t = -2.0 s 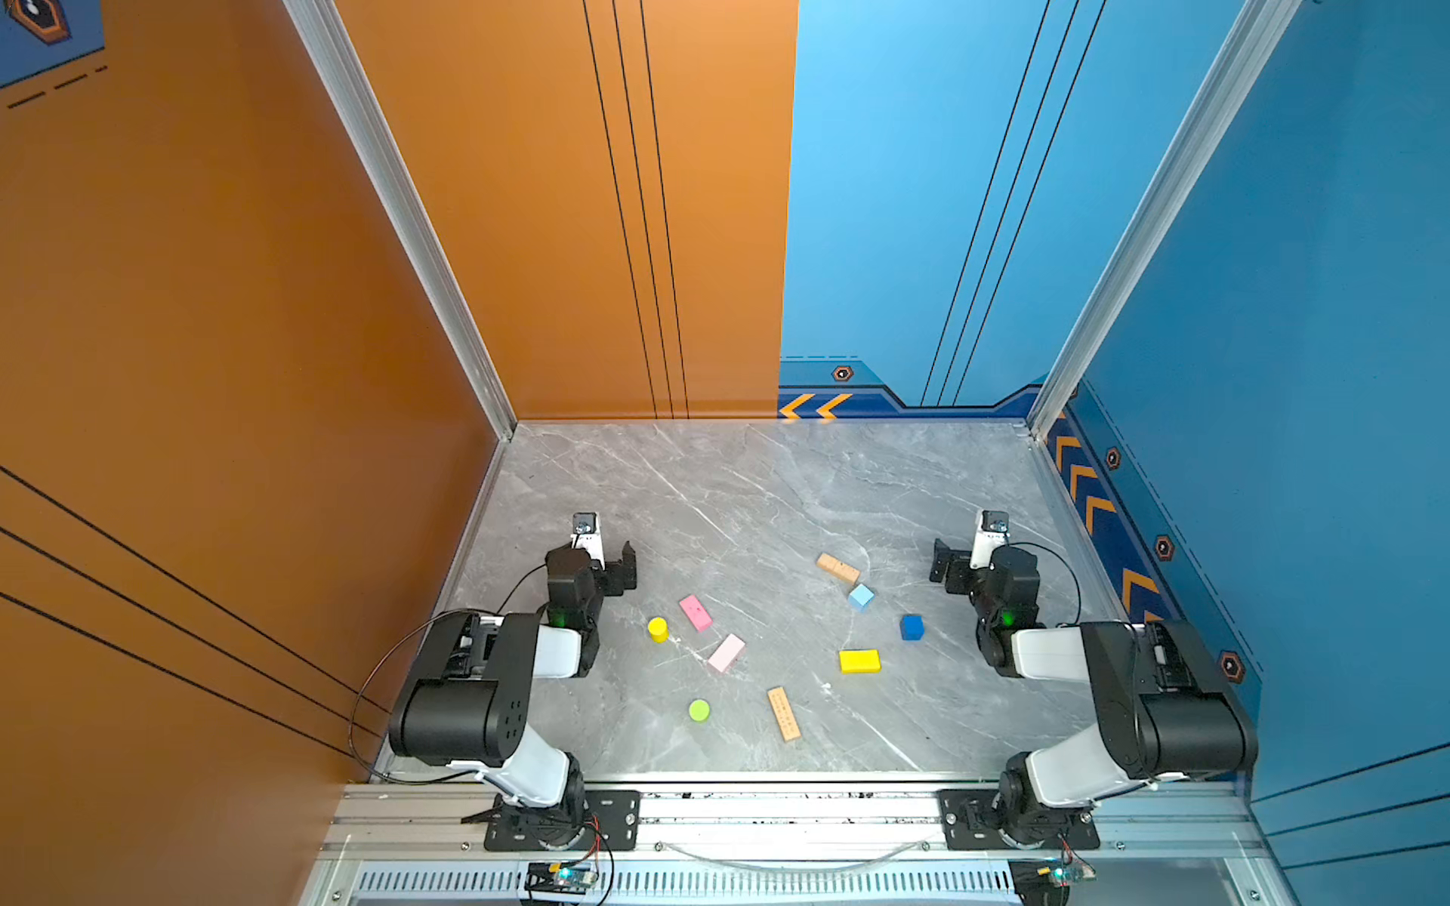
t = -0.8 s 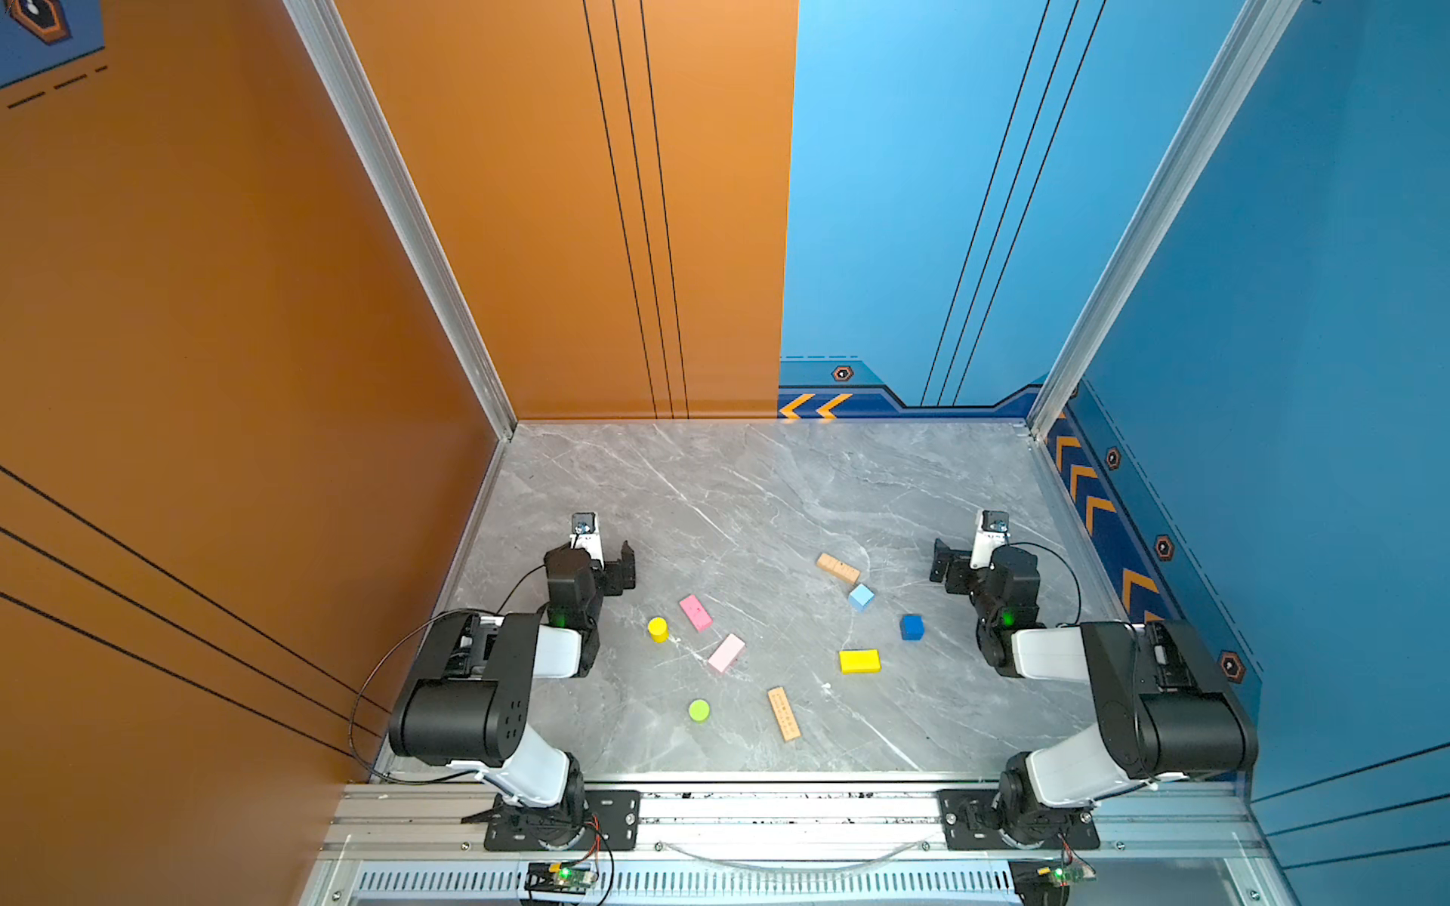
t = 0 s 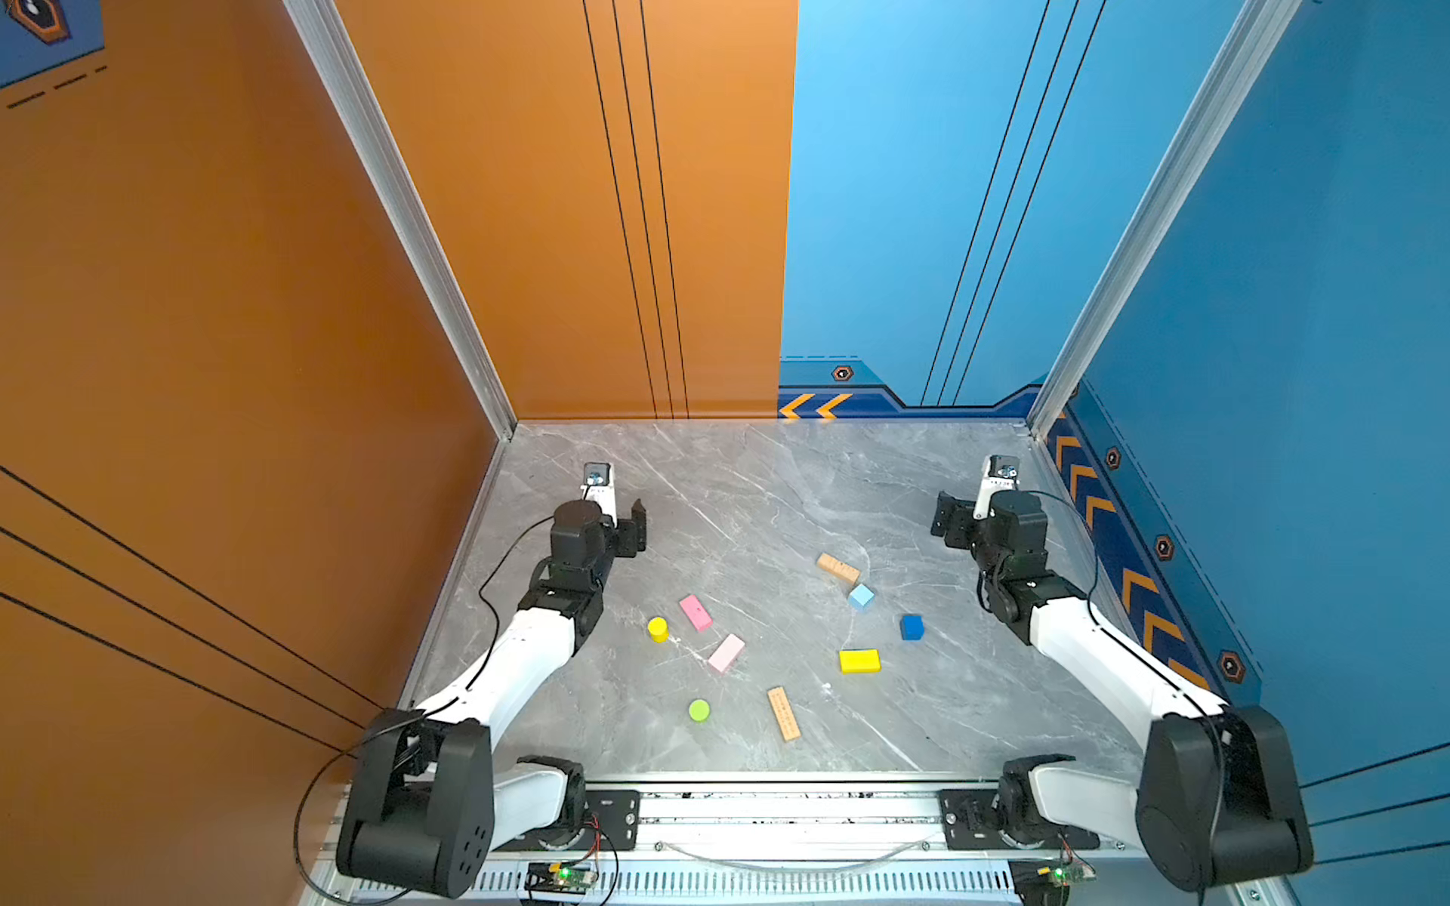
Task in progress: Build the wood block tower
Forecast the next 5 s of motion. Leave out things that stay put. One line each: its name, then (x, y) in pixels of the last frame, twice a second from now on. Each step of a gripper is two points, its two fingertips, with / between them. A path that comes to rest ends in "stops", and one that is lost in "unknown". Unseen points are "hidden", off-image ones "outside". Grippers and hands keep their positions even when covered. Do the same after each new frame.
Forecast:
plain wooden block: (838, 569) (838, 569) (838, 569) (838, 569) (834, 566) (816, 564) (800, 566) stops
robot's left gripper: (592, 502)/(639, 504) (680, 486)/(719, 491) (718, 517)/(753, 522) (722, 518)/(757, 523) (722, 518)/(757, 523) (722, 519)/(756, 524) (720, 518)/(753, 523) (719, 519)/(752, 524) (716, 513)/(750, 518) (702, 511)/(736, 515) (697, 511)/(732, 515)
robot's right gripper: (940, 496)/(995, 503) (868, 531)/(907, 531) (851, 566)/(879, 569) (841, 566)/(864, 572) (836, 562)/(858, 569) (817, 551)/(836, 556) (803, 554)/(820, 559) (798, 555)/(823, 562) (786, 546)/(816, 546) (779, 673)/(806, 658) (773, 710)/(801, 691)

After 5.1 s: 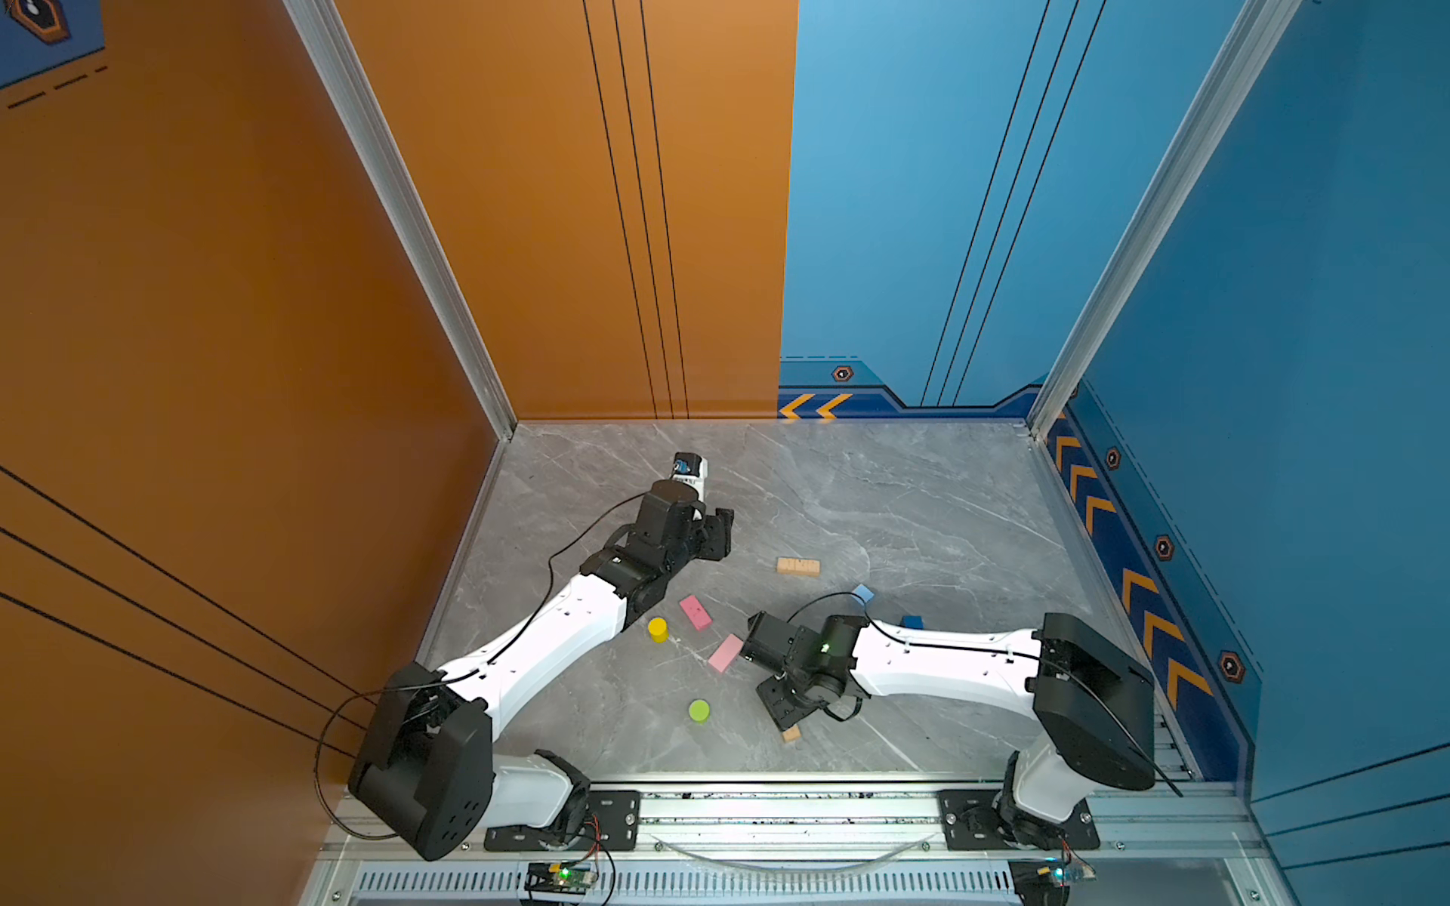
plain wooden block: (784, 713) (784, 713) (793, 682) hidden (793, 607) (793, 607) hidden hidden hidden hidden (800, 589)
robot's right gripper: (771, 712)/(800, 692) (773, 721)/(794, 705) (785, 684)/(797, 675) (788, 624)/(799, 617) (779, 616)/(795, 602) (777, 599)/(799, 583) (781, 634)/(782, 634) (785, 626)/(786, 626) (789, 617)/(790, 616) (788, 605)/(790, 604) (802, 617)/(803, 617)

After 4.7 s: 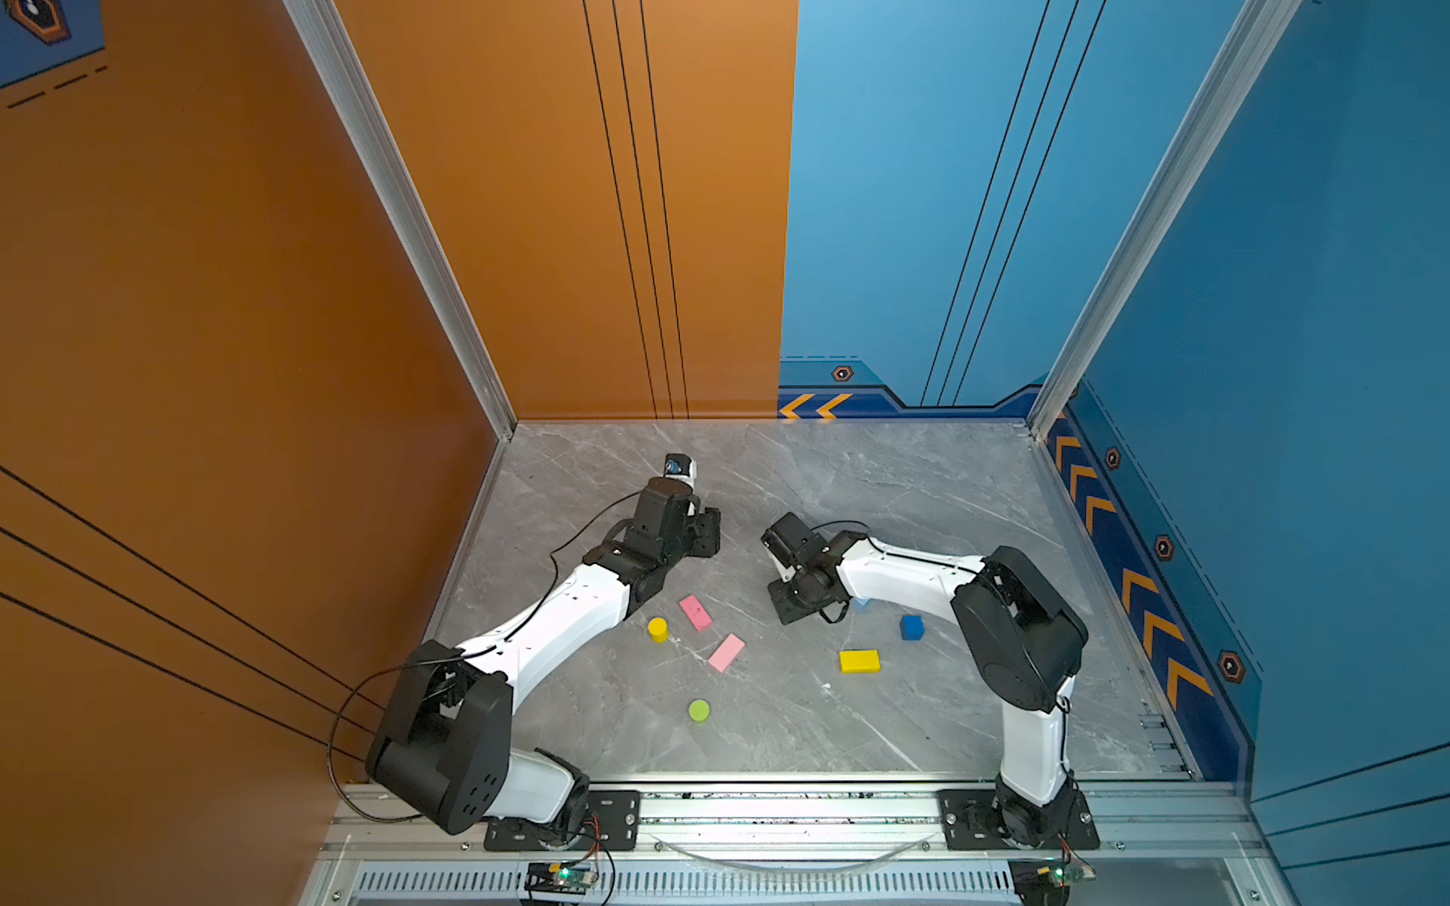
robot's left gripper: (685, 514)/(718, 516) (686, 516)/(719, 518) (686, 517)/(719, 519) (687, 518)/(720, 520) (717, 528)/(729, 529) (762, 581)/(763, 581) (773, 593)/(773, 593) stops
robot's right gripper: (789, 605)/(790, 604) (807, 621)/(808, 621) (812, 613)/(813, 612) (808, 601)/(809, 601) (812, 602)/(813, 601) (838, 579)/(840, 579) (828, 583)/(829, 583) stops

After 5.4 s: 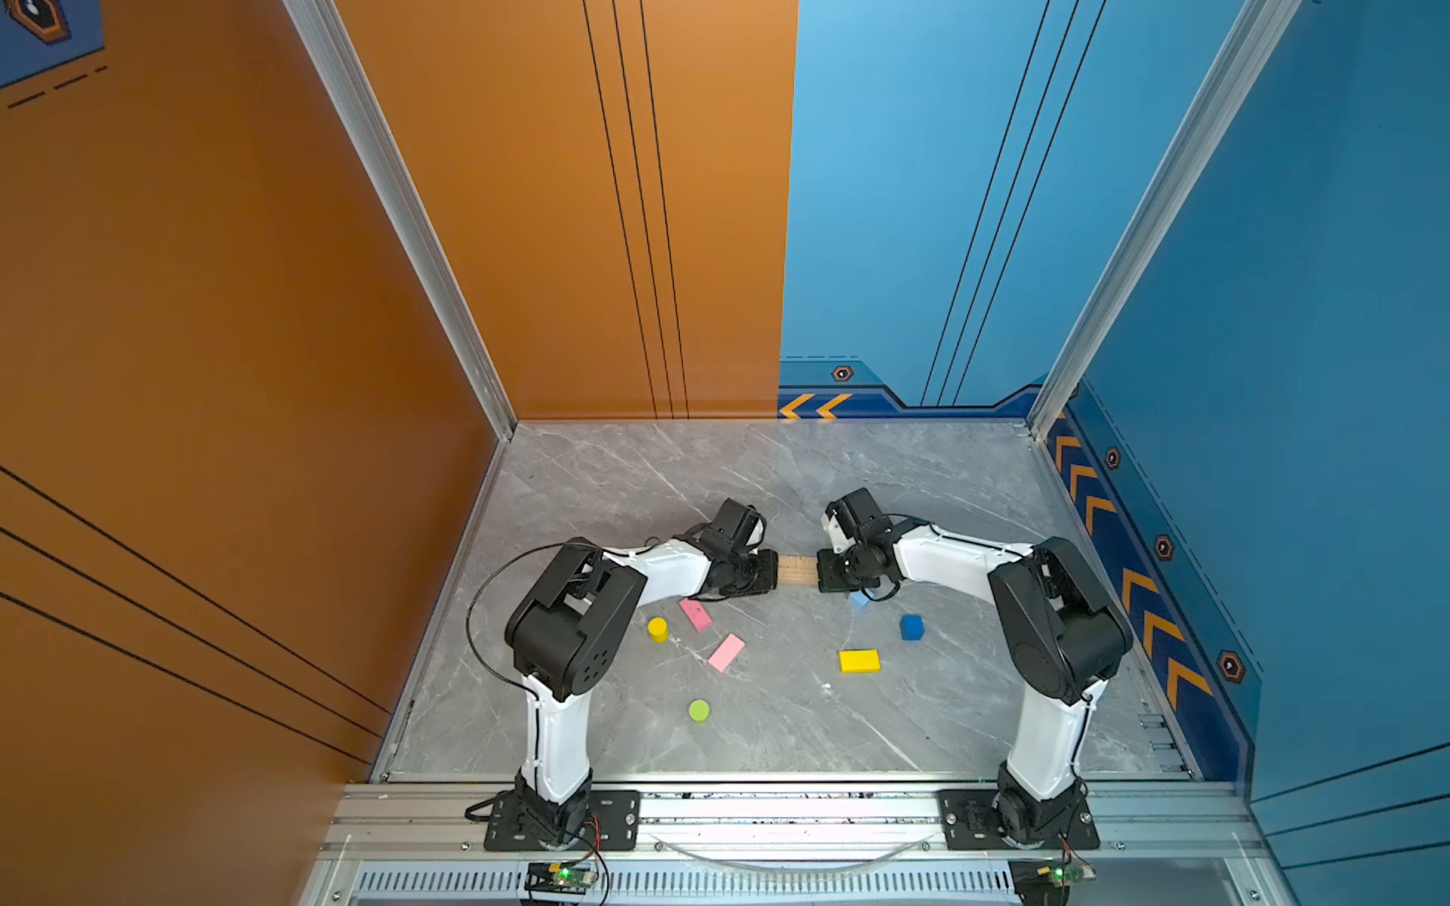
robot's left gripper: (777, 583)/(778, 583) (778, 582)/(778, 582) (778, 582)/(778, 582) (778, 582)/(778, 582) (775, 581)/(775, 581) (762, 582)/(763, 582) (726, 554)/(726, 554) (653, 569)/(664, 568) (649, 576)/(661, 574) stops
robot's right gripper: (821, 581)/(822, 581) (822, 581)/(823, 581) (823, 581)/(823, 581) (824, 580)/(825, 580) (829, 577)/(830, 577) (839, 575)/(840, 575) (798, 585)/(809, 582) (723, 661)/(766, 650) (704, 656)/(750, 655) (709, 645)/(753, 648) (712, 647)/(750, 646)

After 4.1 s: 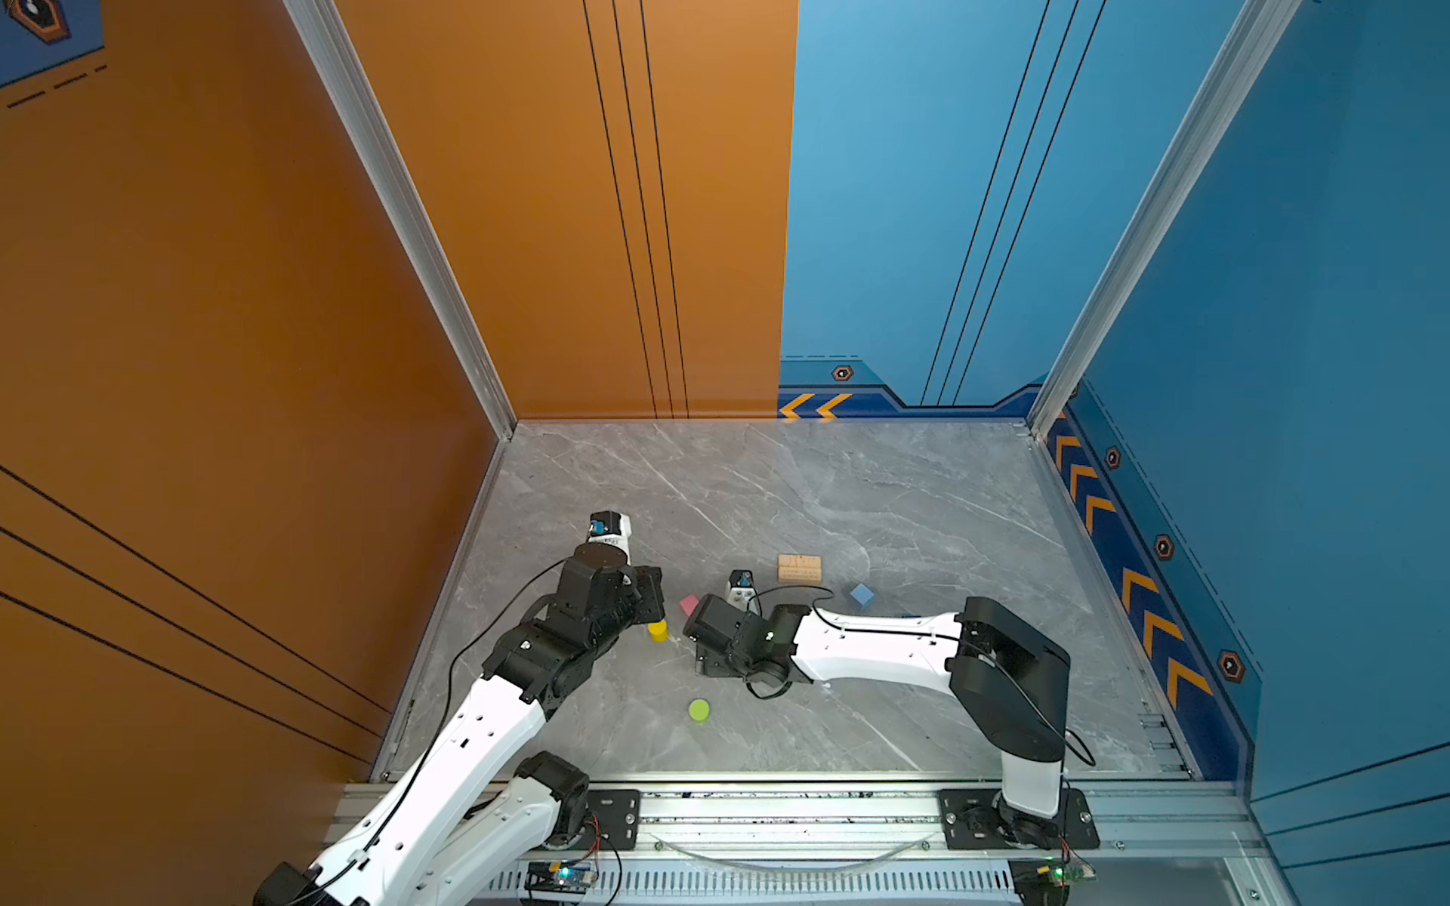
robot's left gripper: (648, 575)/(660, 574) (646, 576)/(658, 575) (645, 580)/(656, 579) (645, 582)/(657, 580) (677, 594)/(679, 594) (725, 651)/(725, 651) (730, 702)/(731, 702) (742, 683)/(742, 683) (744, 665)/(744, 665) (711, 627)/(712, 627) (676, 622)/(676, 622)
robot's right gripper: (703, 651)/(750, 651) (705, 644)/(749, 647) (713, 649)/(750, 646) (735, 655)/(770, 645) (765, 653)/(800, 640) (788, 635)/(790, 635) (802, 624)/(804, 624) (810, 626)/(811, 626) (809, 635)/(811, 634) (758, 650)/(783, 635) (747, 670)/(775, 647)

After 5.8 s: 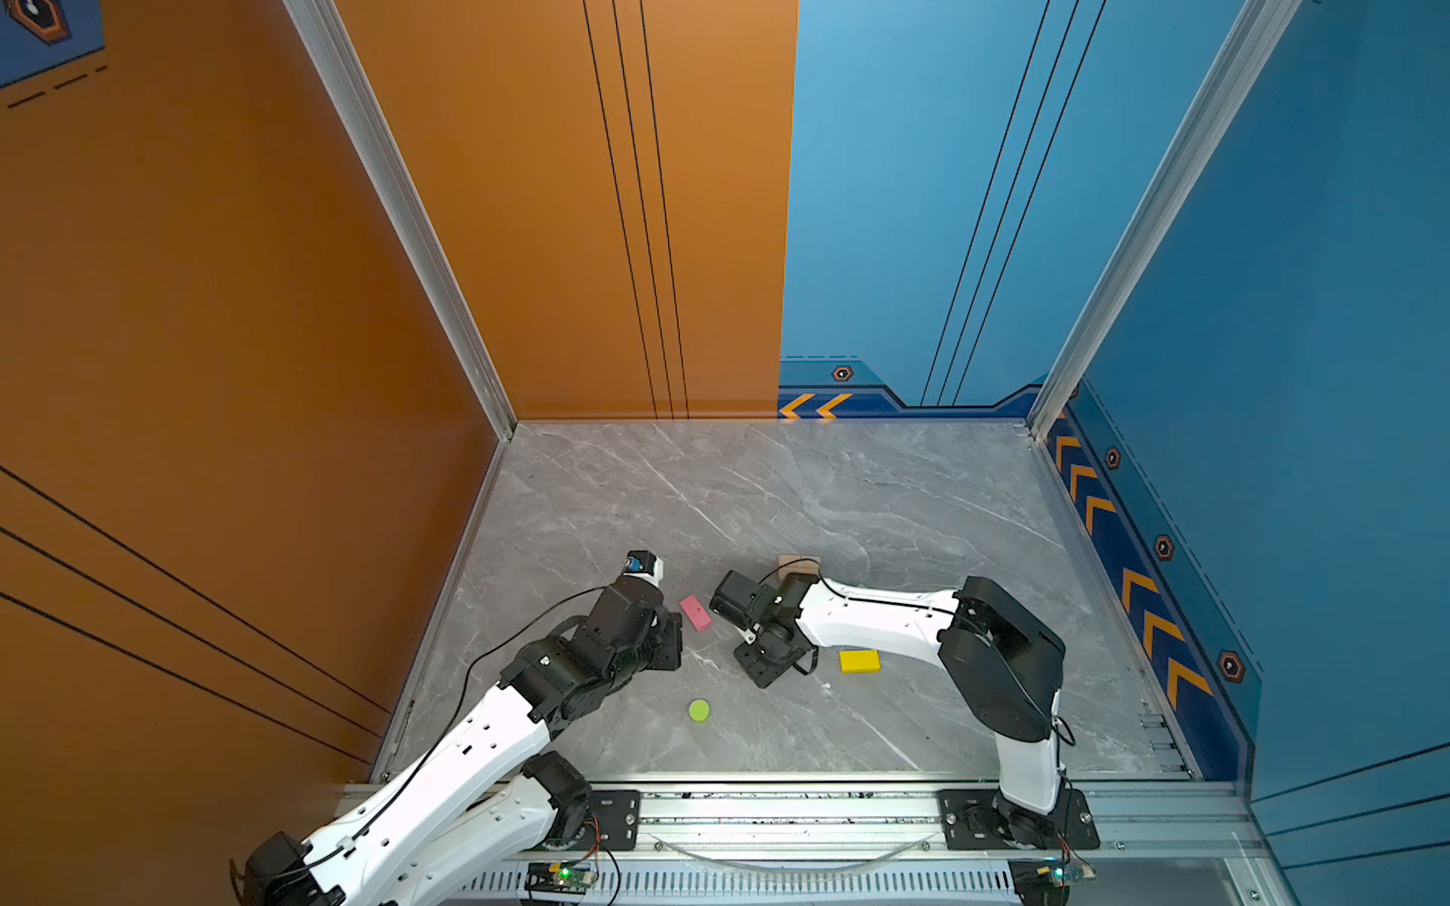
light pink block: hidden hidden (768, 655) (768, 655) hidden hidden hidden hidden hidden hidden (809, 566)
robot's right gripper: (755, 674)/(774, 658) (758, 672)/(773, 659) (762, 644)/(778, 634) (753, 650)/(779, 635) (763, 665)/(781, 654) (769, 657)/(783, 649) (785, 586)/(800, 582) (794, 573)/(809, 570) (805, 565)/(822, 564) stops

